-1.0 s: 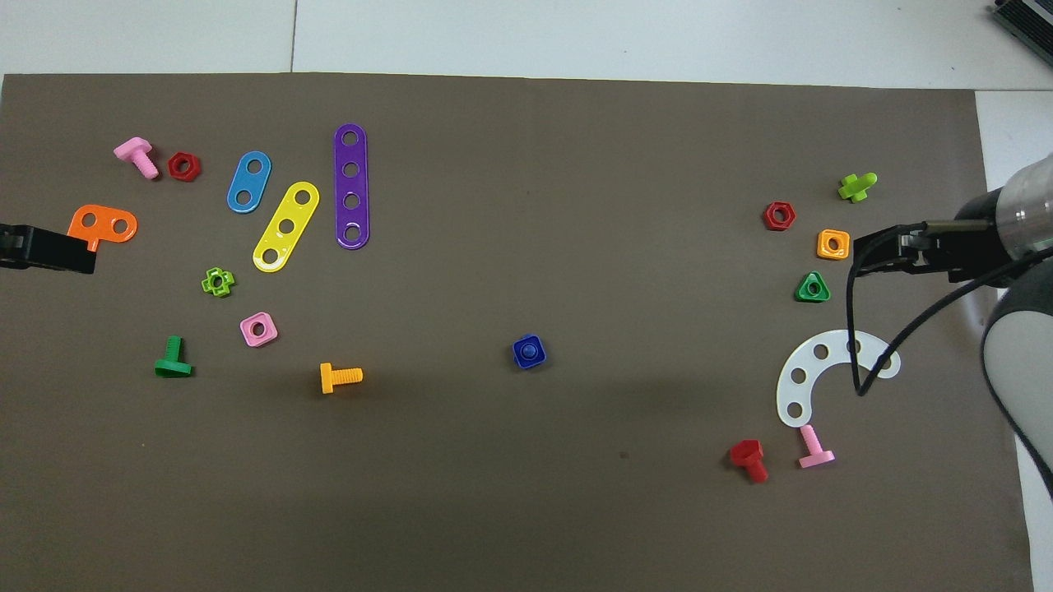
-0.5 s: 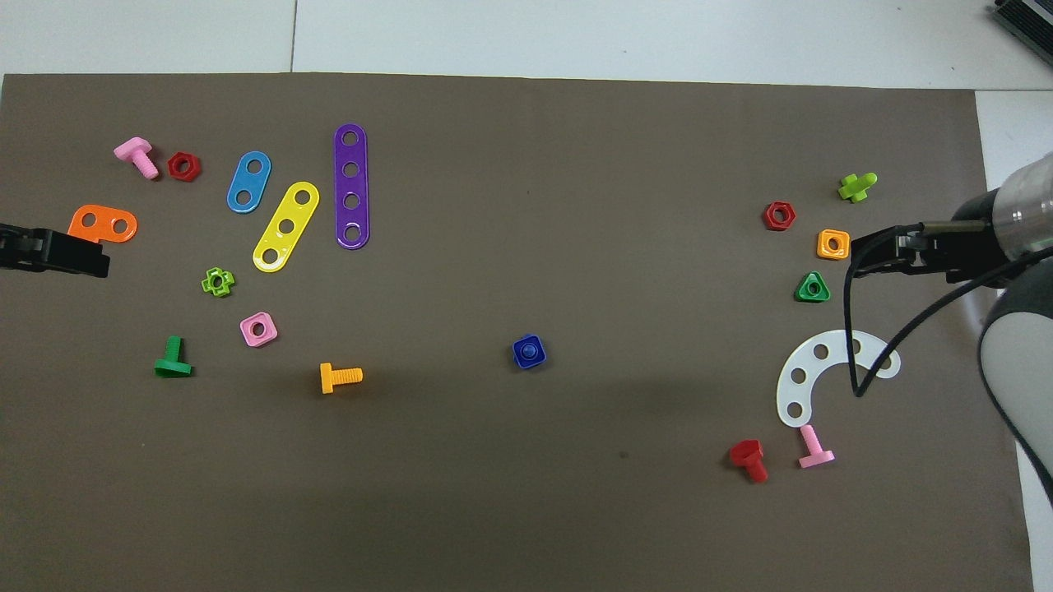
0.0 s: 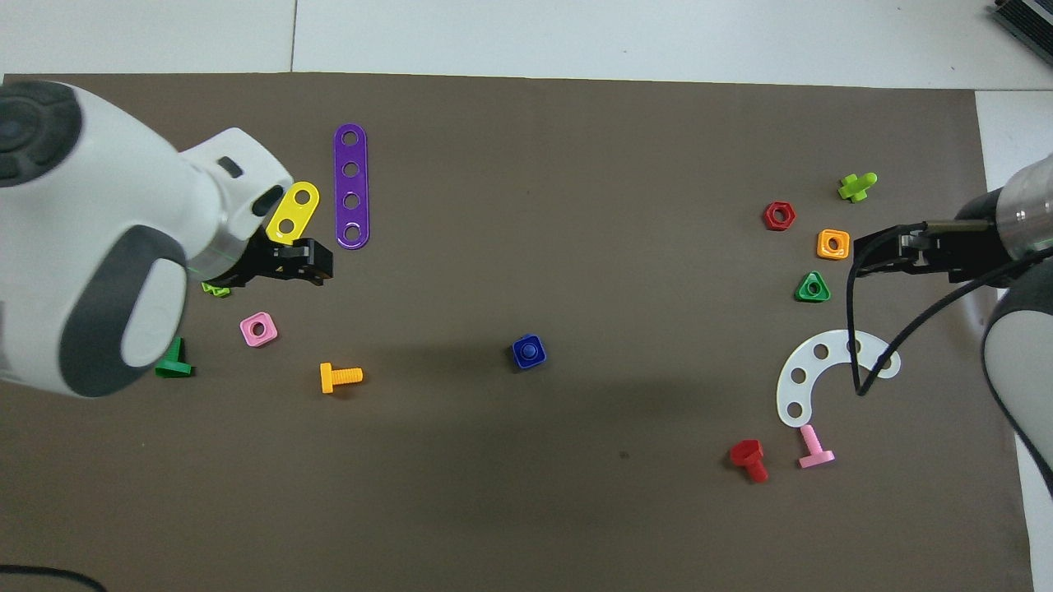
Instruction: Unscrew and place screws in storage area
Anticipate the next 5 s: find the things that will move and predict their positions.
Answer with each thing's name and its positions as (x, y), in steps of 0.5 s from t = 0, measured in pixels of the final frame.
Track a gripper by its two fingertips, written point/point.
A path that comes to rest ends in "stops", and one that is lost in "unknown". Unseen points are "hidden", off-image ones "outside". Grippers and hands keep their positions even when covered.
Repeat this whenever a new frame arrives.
blue square nut: (528, 352) (528, 352) (528, 352) (528, 352) hidden hidden (540, 347) (473, 299) (376, 275) (332, 277) (328, 295)
robot's left gripper: (316, 273)/(244, 275) (458, 303)/(398, 311) (531, 329)/(479, 338) (543, 318)/(490, 329) (556, 345)/(513, 352) (547, 344)/(520, 350) (554, 343)/(527, 352) (493, 285)/(464, 299) (385, 266)/(354, 273) (347, 276)/(318, 276) (340, 292)/(307, 290)
robot's right gripper: (951, 270)/(862, 266) (951, 270)/(862, 266) (951, 270)/(862, 266) (951, 270)/(862, 266) (951, 270)/(862, 266) (951, 270)/(862, 266) (952, 270)/(863, 265) (913, 261)/(829, 259) (763, 286)/(690, 289) (603, 315)/(541, 318) (569, 333)/(517, 337)

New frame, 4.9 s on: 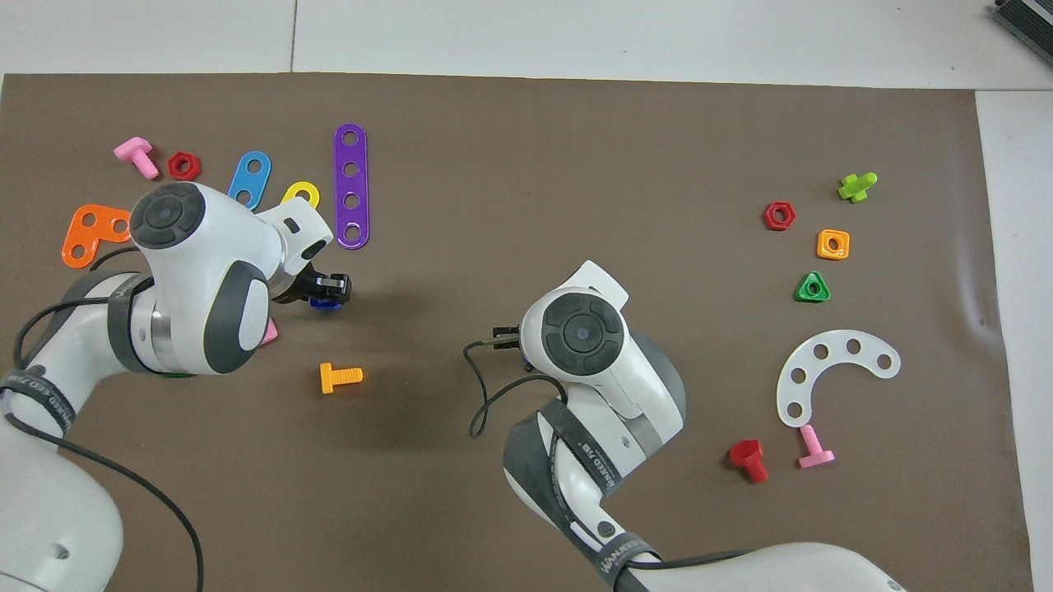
blue triangle-head screw: hidden hidden hidden (637, 321) (676, 307) (732, 293) (740, 292) stops
robot's left gripper: (340, 293)/(310, 291) (326, 279)/(266, 274) (153, 296)/(81, 292) (66, 339)/outside (102, 292)/(12, 290) (112, 288)/(25, 287) (107, 282)/(19, 281) (71, 262)/outside (60, 242)/outside (72, 242)/outside (89, 243)/outside
robot's right gripper: (570, 332)/(517, 335) (563, 345)/(520, 349) (549, 344)/(538, 345) (609, 329)/(598, 331) (695, 299)/(684, 301) (749, 290)/(738, 292) (818, 286)/(762, 291) (911, 271)/(835, 270) (903, 259)/(815, 260) (908, 254)/(816, 254) (923, 260)/(830, 258)

